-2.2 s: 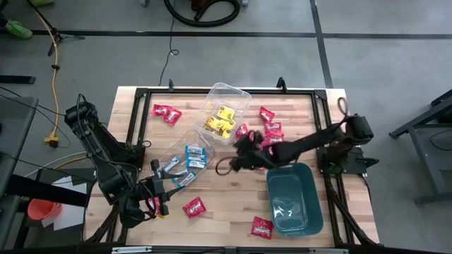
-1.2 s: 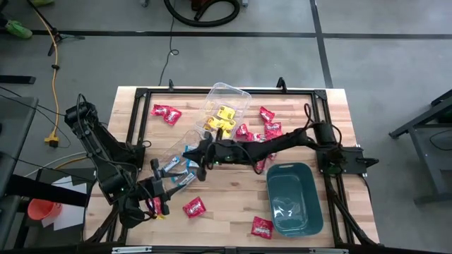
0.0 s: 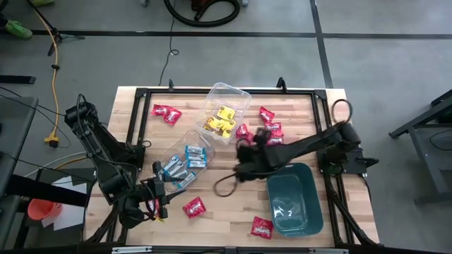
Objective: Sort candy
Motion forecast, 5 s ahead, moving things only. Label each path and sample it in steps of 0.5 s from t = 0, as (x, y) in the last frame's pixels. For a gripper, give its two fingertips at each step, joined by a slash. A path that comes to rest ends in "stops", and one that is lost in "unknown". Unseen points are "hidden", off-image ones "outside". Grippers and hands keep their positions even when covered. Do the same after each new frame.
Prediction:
red candy packet: (274, 138) hidden (274, 138) (275, 138) (276, 139) (277, 139) (280, 138) (284, 138) stops
blue and white candy bar: hidden hidden hidden hidden hidden hidden hidden hidden hidden (208, 162) (199, 157)
robot's right gripper: (248, 148)/(252, 138) (260, 147)/(265, 139) (261, 148)/(264, 139) (260, 141)/(263, 132) (260, 142)/(262, 133) (261, 145)/(263, 136) (264, 137)/(264, 137) (268, 128)/(268, 128) (240, 149)/(240, 149) (207, 161)/(207, 161) (204, 157)/(204, 157)

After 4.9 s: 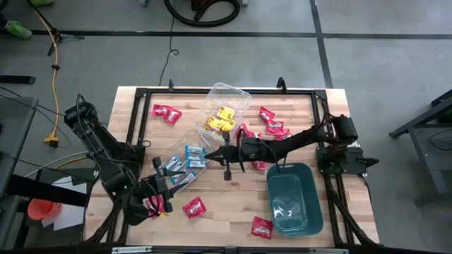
red candy packet: (259, 162) (259, 162) hidden hidden hidden (259, 162) hidden hidden (264, 205) hidden hidden
blue and white candy bar: (203, 157) (187, 158) (184, 160) stops
robot's left gripper: (186, 173)/(189, 182) (188, 171)/(190, 180) (188, 174)/(190, 183) (189, 170)/(192, 179) (191, 171)/(193, 179) (192, 173)/(194, 181) (193, 174)/(195, 182) (194, 177)/(195, 185) (195, 175)/(197, 184) stops
robot's right gripper: (205, 157)/(205, 157) (203, 158)/(203, 151) (214, 153)/(216, 140) (254, 155)/(258, 144) (255, 161)/(260, 151) (253, 163)/(258, 154) (253, 154)/(253, 153) (242, 161)/(242, 161) (259, 195)/(259, 195) (272, 204)/(272, 204) (293, 196)/(293, 196)

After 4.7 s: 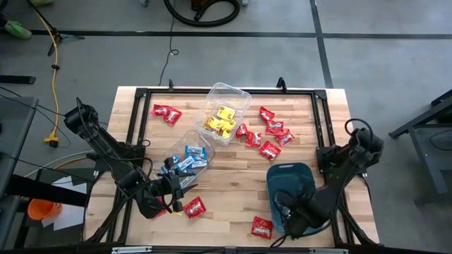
red candy packet: (254, 139) (254, 139) (254, 139) (254, 139) (254, 139) (254, 139) (254, 139) (254, 139) (253, 138) (254, 143) (261, 170)
robot's left gripper: (196, 175)/(198, 184) (197, 175)/(199, 183) (197, 176)/(199, 185) (211, 170)/(211, 179) (215, 145)/(214, 153) (204, 146)/(204, 154) (201, 138)/(201, 146) (201, 138)/(201, 145) (201, 137)/(201, 145) (201, 137)/(200, 144) (200, 144)/(198, 151)
robot's right gripper: (291, 198)/(291, 198) (294, 194)/(294, 194) (294, 203)/(299, 195) (261, 185)/(263, 175) (272, 137)/(278, 127) (259, 128)/(265, 122) (252, 139)/(258, 133) (252, 138)/(259, 133) (252, 138)/(258, 133) (258, 134)/(258, 134) (261, 173)/(261, 173)

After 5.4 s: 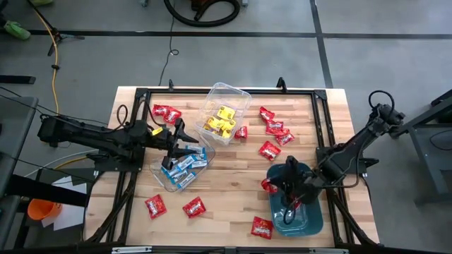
red candy packet: (269, 186) (282, 186) (282, 195) (280, 199) stops
red candy packet: (266, 114) (266, 114) (266, 114) (266, 114) (266, 114) (266, 114) hidden hidden hidden (271, 182) (281, 187)
robot's right gripper: (269, 181)/(269, 181) (286, 176)/(286, 176) (288, 191)/(289, 190) (286, 204)/(288, 199) (264, 126)/(270, 121) (264, 116)/(270, 114) (258, 113)/(264, 111) (267, 115)/(268, 115) (262, 128)/(262, 128) (273, 193)/(273, 193) (283, 188)/(283, 188)

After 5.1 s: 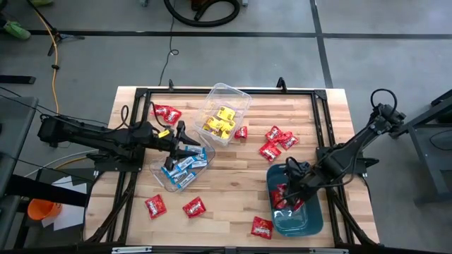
red candy packet: (241, 133) (241, 133) (241, 133) (241, 133) (241, 133) (240, 133) (243, 138) (258, 160) (273, 182) (284, 194) (289, 190)
robot's right gripper: (285, 187)/(285, 186) (285, 200)/(289, 194) (252, 178)/(253, 170) (245, 145)/(249, 138) (240, 139)/(244, 133) (242, 134)/(243, 133) (244, 134)/(244, 134) (262, 141)/(262, 141) (279, 191)/(279, 191) (285, 194)/(285, 194) (287, 191)/(291, 188)

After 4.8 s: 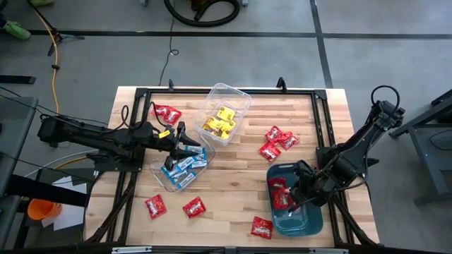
red candy packet: (297, 202) (297, 204) (297, 204) (297, 204) (297, 204) (297, 204) (300, 207) (305, 214) hidden (307, 217) (307, 217)
red candy packet: (280, 199) (280, 199) (280, 199) (280, 199) (280, 199) (280, 199) (283, 202) (288, 207) stops
red candy packet: (277, 184) (275, 181) (275, 181) (275, 181) (275, 181) (275, 181) hidden hidden hidden hidden (287, 192)
red candy packet: (287, 191) (292, 189) (292, 189) (292, 189) (292, 189) (292, 189) (296, 194) hidden hidden hidden (307, 198)
red candy packet: (270, 150) (270, 150) (270, 150) hidden hidden hidden hidden (282, 194) (287, 205) hidden (297, 201)
teal plastic bin: (295, 200) (295, 200) (295, 200) (295, 200) (295, 200) (295, 200) (300, 206) (307, 213) stops
robot's right gripper: (290, 190)/(292, 189) (275, 178)/(279, 172) (260, 138)/(266, 134) (265, 157)/(269, 153) (266, 157)/(271, 153) (263, 149)/(263, 148) (263, 162)/(263, 162) (279, 181)/(279, 181) (295, 200)/(295, 199) (289, 203)/(294, 197) (260, 152)/(266, 146)

